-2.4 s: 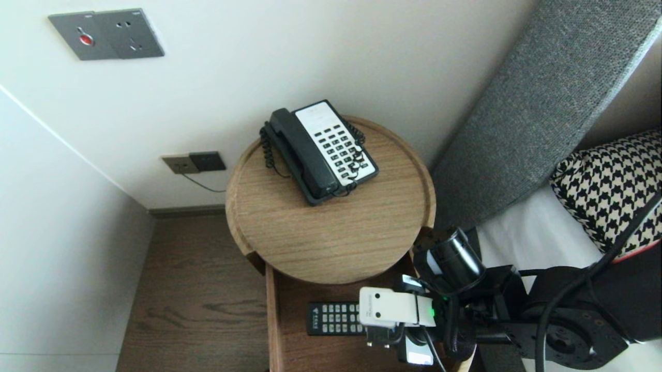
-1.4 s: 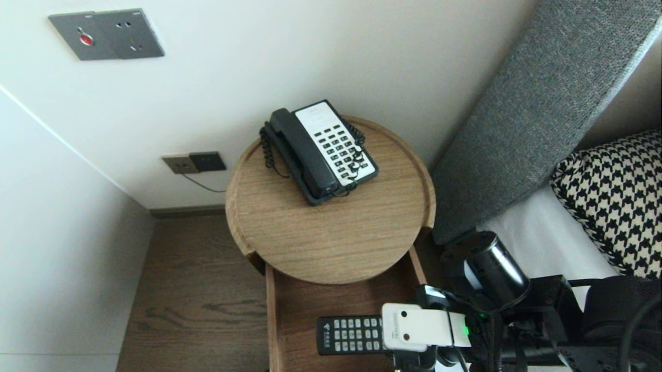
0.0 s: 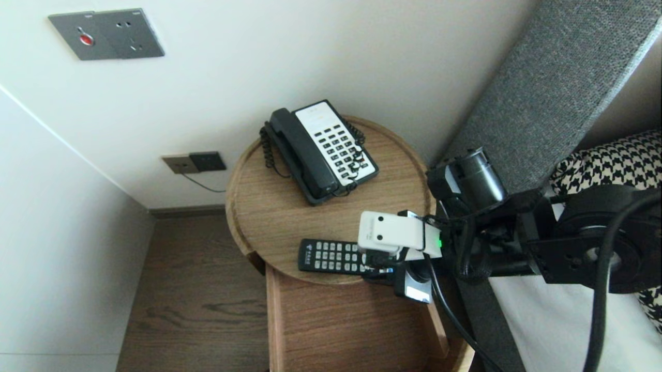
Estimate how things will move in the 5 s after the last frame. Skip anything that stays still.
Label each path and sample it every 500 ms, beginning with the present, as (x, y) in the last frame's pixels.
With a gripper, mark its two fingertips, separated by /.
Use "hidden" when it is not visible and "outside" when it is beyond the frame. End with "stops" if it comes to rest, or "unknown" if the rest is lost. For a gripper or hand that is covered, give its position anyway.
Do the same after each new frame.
black remote control: (357, 259) (350, 247) (344, 237) (343, 238) (343, 241) (340, 237) stops
robot's right gripper: (368, 277)/(370, 245) (357, 254)/(361, 225) (352, 254)/(356, 226) (350, 253)/(354, 224) (353, 258)/(357, 230) (349, 253)/(353, 226) (346, 258)/(352, 220) (350, 256)/(359, 205) (400, 216)/(409, 182) (451, 179)/(453, 178) (518, 290)/(519, 290)

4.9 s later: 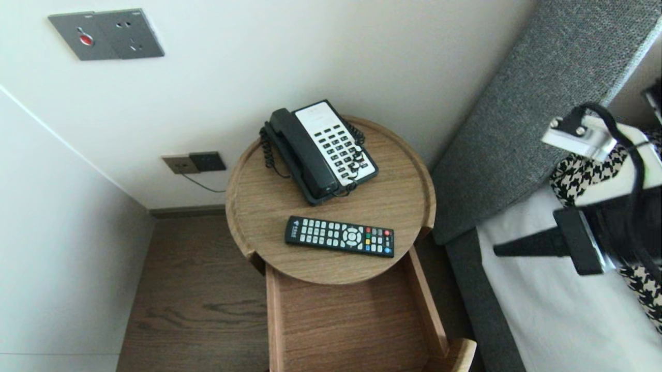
wooden drawer with curved front: (356, 333) (356, 333) (356, 333) (356, 333) (356, 333) (356, 333) (352, 319) (344, 282) (337, 254) (334, 241) (333, 238)
robot's right gripper: (497, 250)/(499, 249) outside outside outside outside outside (453, 370)/(455, 369) (423, 335)/(425, 334) (404, 306)/(405, 306) (396, 287)/(398, 286) (395, 283)/(396, 283)

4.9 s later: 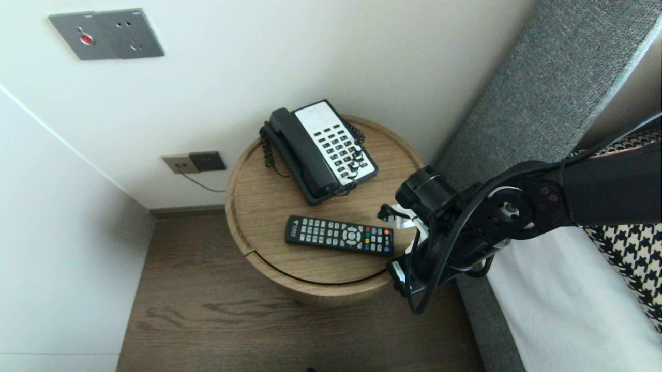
robot's right gripper: (395, 283)/(396, 282) (415, 301)/(416, 301) (468, 283)/(469, 283) (557, 258)/(559, 258) outside outside outside outside outside outside outside

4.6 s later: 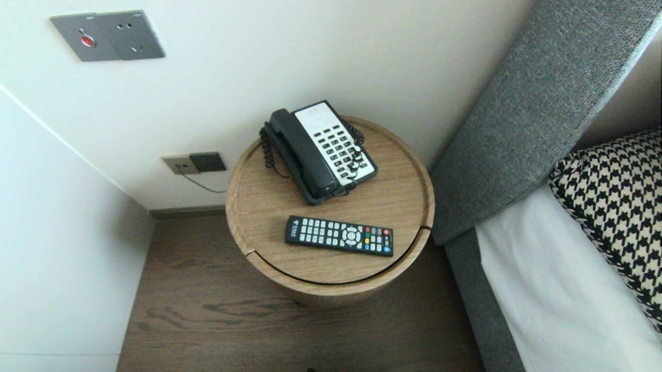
black remote control: (339, 237) (339, 237) (339, 237) (339, 237) (339, 237) (339, 237) (339, 237) (338, 237) (338, 240) (336, 246) (335, 251)
wooden drawer with curved front: (333, 238) (333, 238) (333, 238) (333, 238) (333, 238) (333, 238) (333, 240) (332, 241) (332, 246) (331, 252) (330, 259)

